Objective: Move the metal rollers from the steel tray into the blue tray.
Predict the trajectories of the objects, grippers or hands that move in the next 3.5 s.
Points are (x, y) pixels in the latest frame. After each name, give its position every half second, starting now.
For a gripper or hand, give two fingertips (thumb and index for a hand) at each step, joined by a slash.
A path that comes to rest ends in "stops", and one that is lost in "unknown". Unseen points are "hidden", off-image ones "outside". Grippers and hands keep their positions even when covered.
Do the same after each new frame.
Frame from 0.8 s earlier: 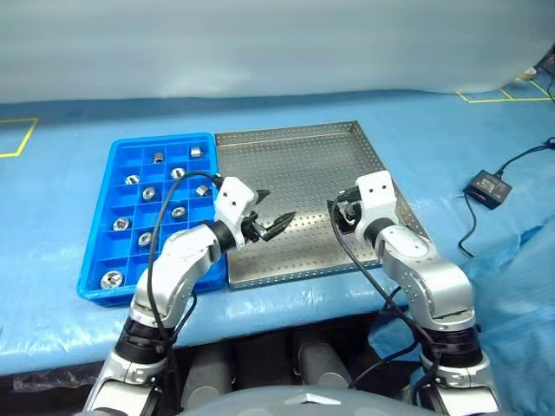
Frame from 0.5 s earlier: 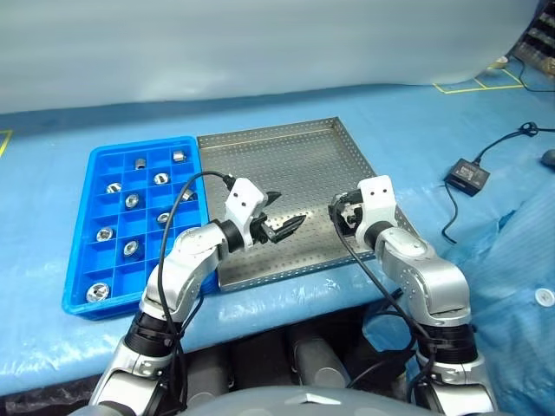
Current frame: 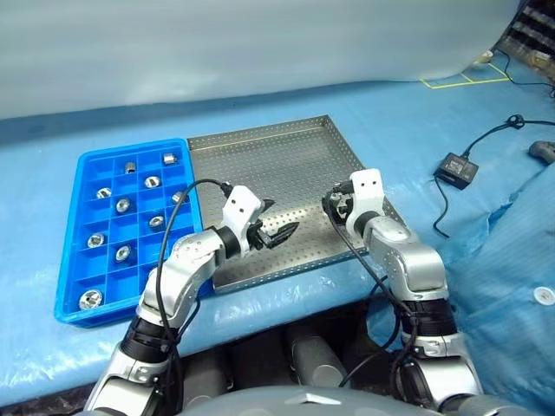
metal roller: (343, 206) (336, 198) (330, 195) (266, 205) (227, 216) (221, 227) hidden hidden
left gripper: (275, 201)/(299, 223) (267, 200)/(294, 219) (256, 196)/(282, 215) (193, 198)/(222, 212) (165, 206)/(198, 215) (186, 202)/(218, 213) (207, 195)/(237, 208) (218, 192)/(245, 207)
right gripper: (337, 195)/(328, 205) (331, 192)/(323, 202) (327, 189)/(319, 199) (264, 199)/(257, 212) (227, 209)/(218, 224) (254, 194)/(238, 215) (300, 188)/(279, 208) (336, 198)/(314, 214)
human hand: outside outside (498, 218)/(491, 216) (524, 255)/(514, 237) outside outside outside outside

